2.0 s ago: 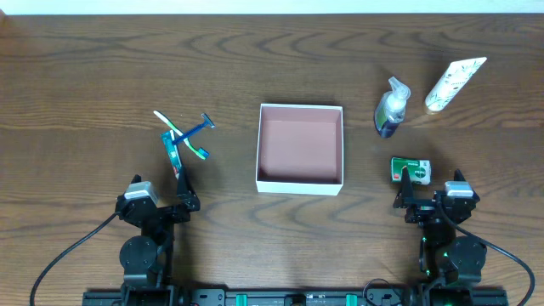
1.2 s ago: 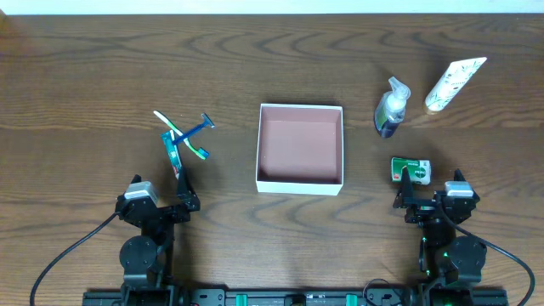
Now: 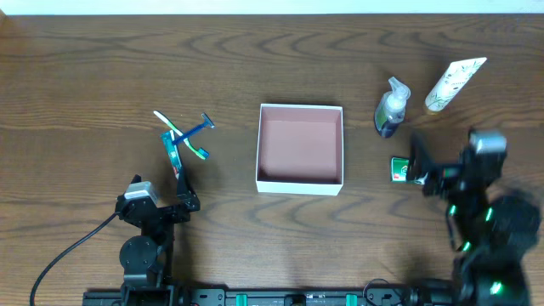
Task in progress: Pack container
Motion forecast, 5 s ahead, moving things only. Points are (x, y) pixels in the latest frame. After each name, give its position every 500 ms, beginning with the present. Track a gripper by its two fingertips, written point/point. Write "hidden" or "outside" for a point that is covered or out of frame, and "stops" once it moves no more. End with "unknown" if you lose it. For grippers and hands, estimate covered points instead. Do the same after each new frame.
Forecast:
robot's right gripper: (413, 135)/(466, 130) (391, 74)/(434, 70) (402, 83)/(446, 93) (466, 56)/(506, 87) (479, 50)/(510, 85) (466, 46)/(492, 82) (455, 54)/(476, 84) (447, 64)/(456, 77) (449, 68)/(461, 83) (458, 68)/(466, 80) (463, 73)/(463, 73)

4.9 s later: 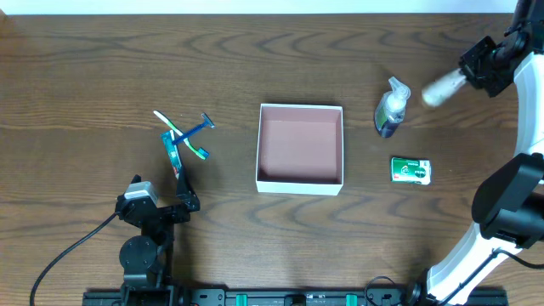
white tube: (450, 85) (437, 73) (424, 61) (366, 71) (297, 104) (286, 108) (279, 110) (274, 109) (266, 106) stops
robot's right gripper: (463, 72)/(465, 75) (463, 77)/(463, 77) (489, 56)/(489, 56) (378, 73)/(378, 73) (304, 99)/(304, 99) (291, 101)/(291, 101) (283, 105)/(283, 105) (278, 103)/(278, 103) (257, 107)/(276, 105) (247, 111)/(281, 106) (255, 84)/(303, 77)

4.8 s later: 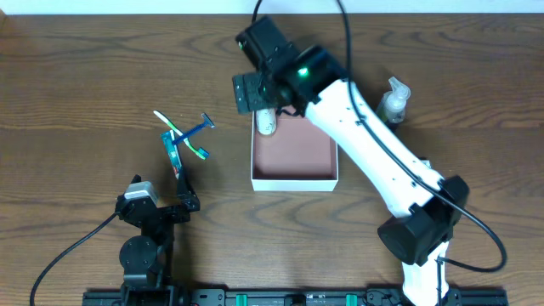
pump bottle with blue liquid: (391, 109) (391, 109) (391, 109) (391, 109) (391, 109) (393, 112) (396, 119) (362, 114) (322, 108) (305, 112) (292, 118)
robot's right gripper: (242, 93)/(284, 87) (351, 62)/(403, 66) (400, 81)/(445, 87) (389, 85)/(432, 85) (386, 84)/(427, 78) (385, 98)/(411, 94) (395, 95)/(400, 94) (390, 84)/(396, 83) (318, 75)/(324, 70) (281, 96)/(286, 91) (281, 103)/(285, 98)

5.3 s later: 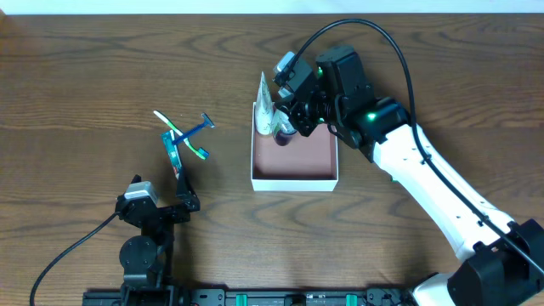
robot's right gripper: (278, 103)/(282, 98) (279, 103)/(283, 98) (277, 100)/(282, 95) (274, 104)/(284, 93) (271, 101)/(283, 88) (300, 95)/(305, 92) (311, 146)/(314, 145) (307, 149)/(313, 146) (302, 149)/(308, 146) (297, 139)/(305, 135) (294, 134)/(304, 130)

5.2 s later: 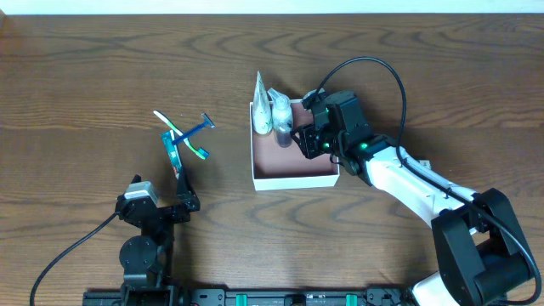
robot's right gripper: (293, 134)/(304, 130) (296, 134)/(308, 130) (295, 128)/(307, 124) (293, 129)/(309, 123) (289, 116)/(311, 108) (354, 122)/(400, 124) (399, 147)/(434, 178) (398, 155)/(415, 192) (405, 162)/(409, 201) (418, 153)/(417, 192) (418, 147)/(425, 184)

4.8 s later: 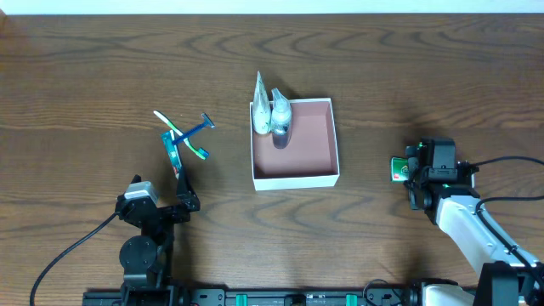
green soap pack: (411, 171) (411, 169) (411, 169) (411, 169) (410, 170) (409, 172) (409, 172) (408, 166) (407, 157) (401, 137) (377, 124)
robot's right gripper: (419, 152)/(422, 190) (414, 151)/(430, 186) (395, 170)/(420, 198) (402, 161)/(423, 193) (399, 153)/(422, 184) (397, 161)/(423, 189) (405, 151)/(429, 182) (402, 164)/(420, 184) (407, 164)/(418, 176) (395, 131)/(410, 138) (343, 128)/(358, 130)

